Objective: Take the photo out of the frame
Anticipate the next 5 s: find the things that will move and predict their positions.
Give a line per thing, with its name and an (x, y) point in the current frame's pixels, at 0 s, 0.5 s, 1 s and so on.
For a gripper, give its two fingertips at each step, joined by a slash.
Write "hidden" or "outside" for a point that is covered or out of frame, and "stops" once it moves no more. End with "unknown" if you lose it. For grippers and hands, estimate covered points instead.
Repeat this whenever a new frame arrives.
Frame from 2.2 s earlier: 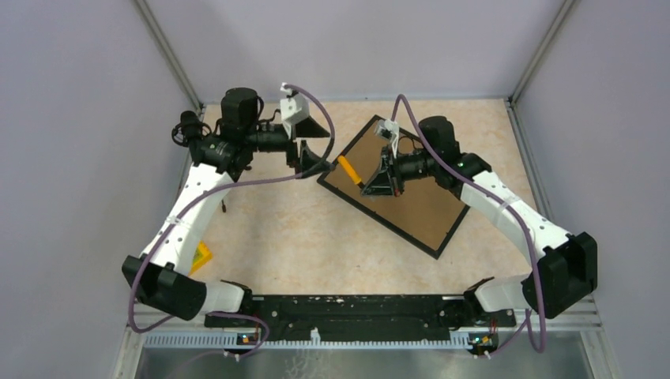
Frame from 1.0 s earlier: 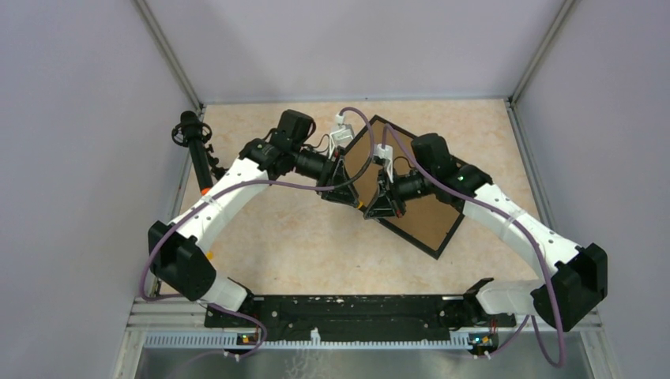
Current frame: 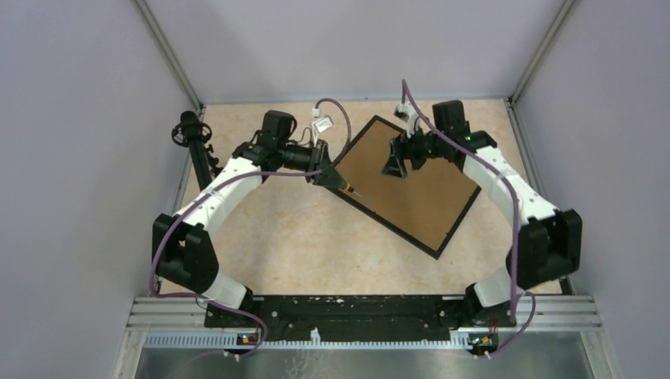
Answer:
black picture frame with brown backing: (404, 182) (404, 182) (404, 182) (378, 189) (352, 196) (347, 200) stops
orange-handled screwdriver: (342, 184) (336, 172) (335, 172) (340, 174) (345, 176) (364, 172) (382, 185) (388, 187) stops
robot's left gripper: (346, 184)/(347, 185) (337, 170)/(339, 171) (335, 171)/(337, 171) (337, 169)/(339, 170) (346, 175)/(348, 175) (364, 172)/(367, 171) (384, 182)/(386, 181) (389, 185)/(390, 184) stops
robot's right gripper: (382, 171)/(396, 158) (413, 146)/(430, 138) (430, 148)/(443, 143) (430, 150)/(433, 148) (380, 155)/(381, 154) (393, 152)/(404, 148) (417, 191)/(425, 194) (414, 193)/(421, 196) stops

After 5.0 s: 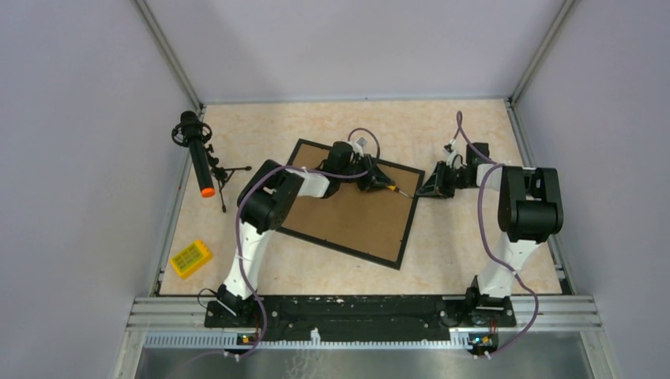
orange-handled screwdriver: (393, 187) (398, 182) (397, 185) (382, 175) stops
robot's left gripper: (393, 186)/(395, 185) (403, 181)/(406, 180) (398, 181)/(401, 181) (385, 171)/(388, 170) (385, 170)/(387, 170) (381, 168)/(384, 167) (380, 168)/(383, 168) stops

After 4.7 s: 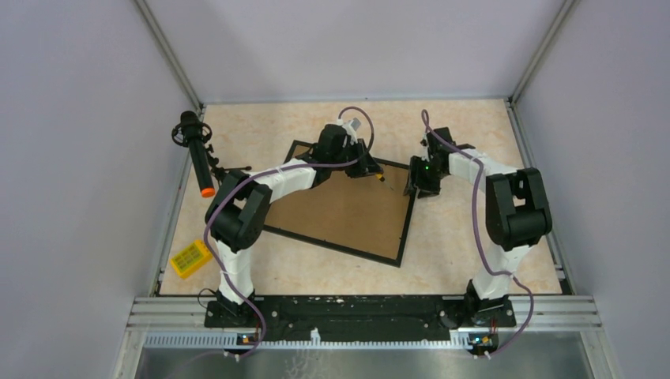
black picture frame with brown backing: (342, 199) (342, 199) (343, 197) (344, 195) (345, 193) (345, 193) (345, 193) (345, 193) (351, 184) (357, 174) (362, 166)
orange-handled screwdriver: (378, 175) (378, 176) (377, 177) (377, 177) (376, 178) (374, 183) (371, 176) (368, 174) (365, 165) (362, 156) (359, 148)
robot's left gripper: (380, 171)/(382, 170) (379, 172)/(381, 172) (379, 172)/(381, 171) (378, 172)/(381, 171) (377, 173)/(380, 173) (375, 177)/(377, 177) (372, 171)/(374, 171) (368, 168)/(370, 168) (361, 165)/(363, 164) (360, 162)/(362, 161) (361, 142)/(362, 142)
robot's right gripper: (406, 193)/(418, 196) (410, 195)/(419, 196) (414, 194)/(415, 194) (416, 193)/(416, 193) (409, 175)/(420, 179) (406, 189)/(425, 191) (394, 141)/(411, 130) (384, 151)/(393, 143) (405, 132)/(405, 132) (407, 141)/(422, 134) (363, 167)/(371, 152)

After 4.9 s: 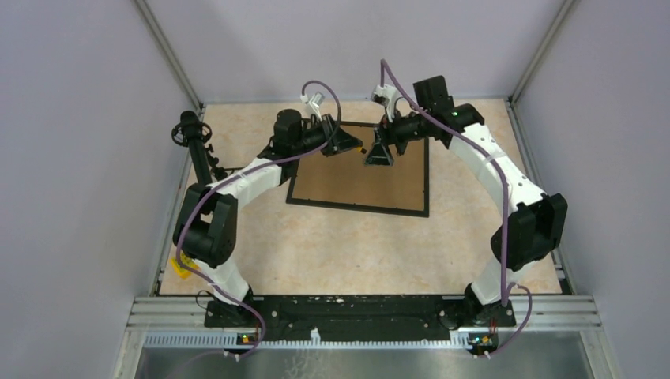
orange-handled screwdriver: (359, 148) (359, 150) (358, 154) (360, 160) (362, 172) (362, 183) (365, 184) (378, 183) (394, 188) (399, 189) (401, 187)
robot's left gripper: (360, 144)/(362, 143) (359, 145)/(361, 144) (361, 148)/(362, 147) (360, 156)/(362, 156) (362, 177)/(365, 178) (368, 184)/(369, 184) (372, 185)/(373, 185) (383, 188)/(384, 187) (401, 188)/(403, 187) (404, 189)/(406, 188) (407, 188)/(408, 187)
robot's right gripper: (365, 161)/(374, 146) (363, 174)/(371, 163) (367, 164)/(377, 151) (371, 170)/(371, 170) (376, 185)/(376, 185) (376, 193)/(376, 192) (383, 190)/(389, 177) (431, 191)/(442, 193) (427, 191)/(435, 194) (425, 191)/(428, 193) (425, 191)/(426, 192)

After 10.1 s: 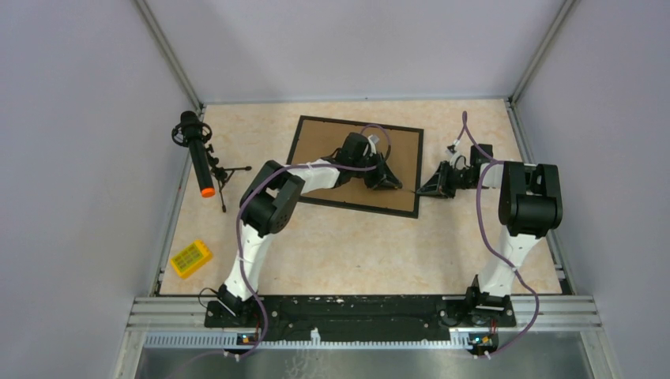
orange-handled screwdriver: (395, 187) (397, 186) (403, 183) (404, 175) (396, 157) (381, 162) (378, 163) (376, 163) stops
robot's left gripper: (399, 187)/(401, 186) (401, 186)/(403, 185) (407, 186)/(410, 185) (412, 186)/(415, 185) (395, 155)/(398, 155) (384, 162)/(387, 162) (381, 163)/(384, 163) (381, 165)/(383, 164) (379, 160)/(382, 160) stops
robot's right gripper: (418, 193)/(419, 194) (418, 193)/(419, 194) (419, 192)/(420, 193) (422, 190)/(428, 193) (418, 192)/(427, 193) (420, 195)/(425, 195) (423, 193)/(424, 193) (421, 185)/(422, 185) (422, 177)/(435, 178) (421, 193)/(421, 193) (430, 173)/(430, 173)

